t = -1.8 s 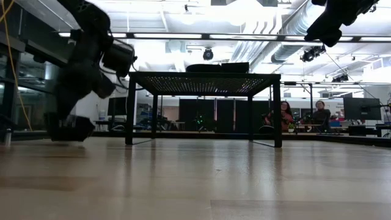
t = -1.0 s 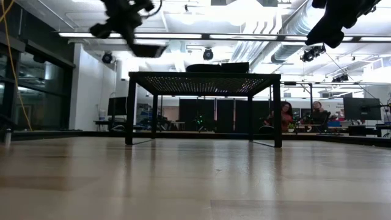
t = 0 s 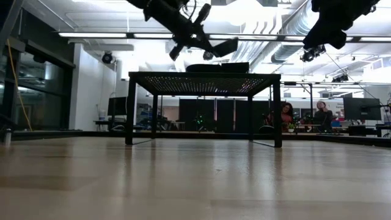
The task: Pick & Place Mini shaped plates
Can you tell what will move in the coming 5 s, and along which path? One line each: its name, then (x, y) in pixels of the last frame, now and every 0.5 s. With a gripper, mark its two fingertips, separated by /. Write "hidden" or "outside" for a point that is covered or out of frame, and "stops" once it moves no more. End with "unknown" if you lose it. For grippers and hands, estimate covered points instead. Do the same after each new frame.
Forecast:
black mini plate: (224, 48) (223, 35) (220, 20) (219, 18) (220, 18) (221, 18) (222, 18) (224, 18) (221, 19) (222, 20) (228, 20)
robot's left gripper: (212, 50)/(212, 50) (213, 39)/(213, 39) (204, 20)/(204, 20) (206, 18)/(206, 18) (207, 18)/(207, 18) (208, 18)/(208, 18) (210, 18)/(210, 18) (213, 17)/(218, 17) (208, 18)/(216, 19) (196, 15)/(204, 17) (167, 8)/(175, 11)
robot's right gripper: (303, 44)/(304, 49) (265, 21)/(267, 26) (244, 12)/(246, 16) (235, 12)/(239, 15) (230, 16)/(234, 20) (231, 15)/(232, 17) (232, 15)/(232, 16) (231, 15)/(231, 15) (231, 18)/(231, 18) (231, 22)/(231, 22) (232, 26)/(232, 26)

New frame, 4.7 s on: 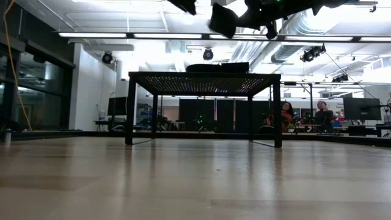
black mini plate: (224, 21) (230, 20) (236, 19) (240, 21) (237, 33) (234, 45) (232, 56) (230, 65) hidden hidden hidden
robot's left gripper: (185, 11)/(193, 14) (153, 8)/(161, 10) (142, 22)/(150, 20) (130, 25)/(136, 18) (131, 30)/(136, 22) (131, 30)/(135, 22) (131, 31)/(135, 22) (132, 31)/(135, 22) (131, 31)/(135, 22) (130, 33)/(134, 24) (130, 34)/(133, 26)
robot's right gripper: (232, 23)/(232, 23) (233, 28)/(233, 28) (243, 22)/(243, 22) (246, 23)/(246, 24) (244, 43)/(244, 43) (237, 47)/(237, 47) (237, 57)/(237, 57) (238, 64)/(238, 64) (237, 65)/(241, 67) (257, 36)/(261, 40) (256, 27)/(260, 33)

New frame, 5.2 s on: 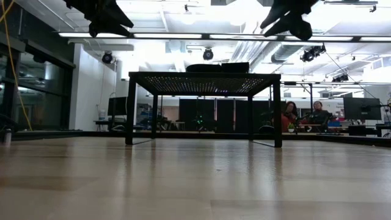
robot's left gripper: (130, 34)/(133, 26) (127, 39)/(130, 30) (123, 40)/(124, 30) (80, 65)/(80, 52) (36, 72)/(23, 57) (17, 98)/(13, 91) outside outside outside outside outside
robot's right gripper: (260, 29)/(263, 36) (265, 24)/(268, 32) (264, 18)/(266, 26) (271, 19)/(273, 27) (299, 0)/(295, 12) outside outside stops

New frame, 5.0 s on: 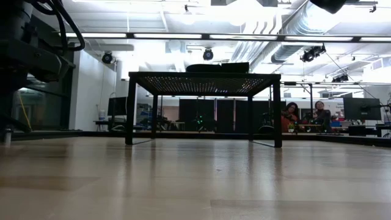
black mini plate: hidden hidden hidden hidden (9, 105) (33, 68) (99, 15) hidden (187, 1) stops
robot's left gripper: outside outside outside outside outside (39, 56)/(39, 56) outside outside outside outside (183, 0)/(183, 0)

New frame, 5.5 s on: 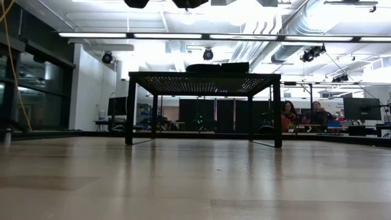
black mini plate: (190, 0) (191, 1) (194, 0) (203, 7) (224, 28) (233, 46) (229, 60) hidden hidden hidden hidden
robot's left gripper: (183, 1)/(183, 1) (186, 2)/(185, 2) outside/(189, 5) outside/(190, 4) outside (142, 24)/(143, 25) (121, 24)/(122, 18) (107, 28)/(107, 20) stops
robot's right gripper: outside outside outside (209, 1)/(209, 1) (233, 25)/(233, 25) (244, 44)/(244, 45) (237, 60)/(237, 60) (236, 71)/(236, 71) (238, 73)/(238, 73) (238, 63)/(244, 67) (246, 42)/(251, 47)

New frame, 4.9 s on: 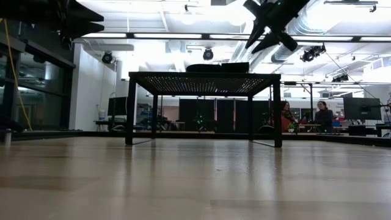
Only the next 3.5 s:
robot's left gripper: (105, 27)/(104, 19) (104, 32)/(104, 23) (107, 48)/(106, 38) (107, 50)/(106, 40) (106, 56)/(106, 46) (105, 68)/(105, 59) stops
robot's right gripper: (245, 49)/(250, 54) (257, 20)/(259, 24) (280, 23)/(279, 27) (297, 25)/(296, 27) (298, 31)/(298, 32) (297, 48)/(297, 48) (297, 58)/(297, 58) (297, 59)/(297, 59)

